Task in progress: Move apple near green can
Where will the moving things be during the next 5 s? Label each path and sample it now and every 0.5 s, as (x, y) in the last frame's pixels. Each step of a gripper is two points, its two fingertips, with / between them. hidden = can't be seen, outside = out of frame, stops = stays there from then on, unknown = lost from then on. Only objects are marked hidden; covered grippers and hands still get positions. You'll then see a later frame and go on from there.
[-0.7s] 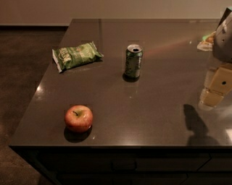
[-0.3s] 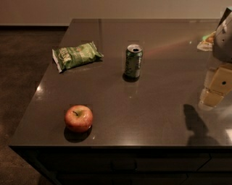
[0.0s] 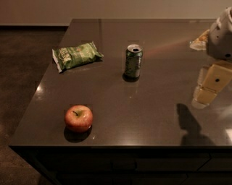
red apple: (79, 119) (79, 119) (79, 119) (79, 119) (79, 119) (79, 119) (79, 119) (79, 119) (79, 119) (79, 118) (86, 107)
robot gripper: (198, 105)/(192, 46) (171, 105)/(167, 49) (143, 114)/(142, 55) (119, 127)/(119, 64) (99, 138)/(101, 72) (84, 142)/(89, 80) (78, 145)/(84, 86) (76, 146)/(83, 93) (76, 140)/(82, 101) (76, 133)/(82, 107) (82, 122)/(89, 97)

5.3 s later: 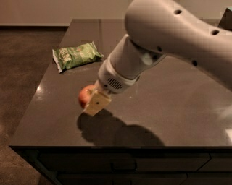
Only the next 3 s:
red apple: (92, 98) (111, 88) (127, 83) (134, 82) (137, 81) (139, 80) (140, 79)
robot gripper: (87, 112)/(95, 88) (106, 101)/(113, 79) (121, 94)/(129, 75) (128, 93)/(135, 74) (132, 91)/(140, 73) (132, 92)/(141, 71) (132, 94)/(142, 69)

